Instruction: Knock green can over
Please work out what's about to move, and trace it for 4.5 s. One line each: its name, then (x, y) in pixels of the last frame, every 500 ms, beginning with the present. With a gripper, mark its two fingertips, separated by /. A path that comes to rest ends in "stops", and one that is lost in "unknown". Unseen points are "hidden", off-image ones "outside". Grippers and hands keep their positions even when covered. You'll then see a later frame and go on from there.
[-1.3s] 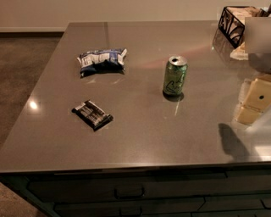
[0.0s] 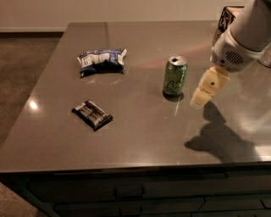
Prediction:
green soda can: (175, 76) (175, 76) (175, 76) (175, 76) (175, 76) (175, 75) (170, 68) (162, 64) (159, 73) (160, 83)
robot gripper: (195, 106)/(214, 69) (181, 97)/(206, 61) (171, 92)/(199, 57) (165, 90)/(194, 55) (163, 85)/(183, 60) (164, 79)/(173, 67) (159, 72)/(167, 61) (152, 69)/(159, 59) (151, 79)/(157, 68) (154, 90)/(158, 77)

